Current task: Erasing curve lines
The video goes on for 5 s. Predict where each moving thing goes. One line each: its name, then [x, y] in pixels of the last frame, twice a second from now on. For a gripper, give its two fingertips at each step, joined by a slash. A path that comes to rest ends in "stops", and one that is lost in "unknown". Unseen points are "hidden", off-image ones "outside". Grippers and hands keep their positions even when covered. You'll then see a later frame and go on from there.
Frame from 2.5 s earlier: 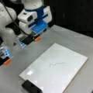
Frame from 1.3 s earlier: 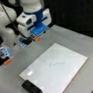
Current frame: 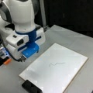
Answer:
gripper: [24, 61]/[36, 53] [18, 72]/[30, 62] [16, 79]/[28, 68] [18, 84]/[29, 72] [22, 88]/[33, 76] [23, 90]/[34, 78] [25, 91]/[35, 79] [26, 91]/[36, 79] outside/[36, 81] outside/[36, 82] outside/[36, 83]

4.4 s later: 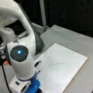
black whiteboard eraser: [32, 88] [32, 88] [32, 88] [32, 88] [32, 88] [33, 88] [33, 88] [34, 86] [35, 76] [36, 67] [35, 60]
gripper: outside/[36, 82] outside/[36, 83] outside/[36, 83] outside/[36, 83] outside/[37, 83] [29, 91]/[36, 84] [30, 91]/[36, 85] [30, 90]/[36, 84] [29, 83]/[36, 77] [31, 69]/[38, 64] [33, 56]/[40, 53]

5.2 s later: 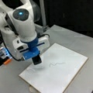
black whiteboard eraser: [35, 57] [34, 58] [39, 58] [42, 60] [45, 61] [45, 62] [45, 63] [44, 64] [44, 66] [46, 67] [49, 67]
gripper: [31, 57]/[38, 54] [30, 57]/[38, 55] [35, 57]/[43, 55] [39, 58]/[46, 56] [41, 61]/[48, 58] [41, 61]/[48, 59] [41, 62]/[48, 60] [40, 63]/[47, 61] [41, 65]/[47, 62] [42, 66]/[49, 63] [46, 66]/[52, 63]

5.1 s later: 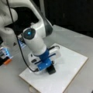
black whiteboard eraser: [49, 67] [51, 68] [53, 66] [55, 65] [57, 64] [59, 64] [62, 63] [64, 63] [67, 62] [70, 61] [71, 61]
gripper: [46, 66]/[53, 63] [47, 67]/[54, 64] [50, 65]/[56, 62] [52, 64]/[58, 61] [53, 64]/[60, 60] [56, 63]/[62, 60] [58, 63]/[65, 59] [61, 62]/[67, 58] [63, 61]/[70, 58] [67, 61]/[73, 57] [68, 60]/[74, 57]

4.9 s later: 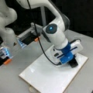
black whiteboard eraser: [72, 61] [65, 61] [57, 59] [51, 61] [48, 63] [44, 64] [40, 67] [35, 71] [34, 74] [33, 79] [33, 82]
gripper: [68, 60]/[74, 57] [59, 60]/[65, 57] [54, 59]/[61, 56] [45, 62]/[52, 58] [43, 63]/[49, 59] [41, 65]/[46, 60] [36, 69]/[41, 63] [31, 73]/[36, 67] [31, 77]/[36, 70] [29, 82]/[34, 75] [28, 86]/[34, 79]

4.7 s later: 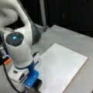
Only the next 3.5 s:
black whiteboard eraser: [33, 81] [33, 83] [33, 85] [33, 86] [33, 87] stops
gripper: [28, 84]/[34, 77] [29, 86]/[34, 79] [29, 88]/[35, 81] [30, 90]/[35, 83] [30, 91]/[36, 84] outside/[37, 82] [25, 89]/[35, 78] [25, 79]/[35, 68]

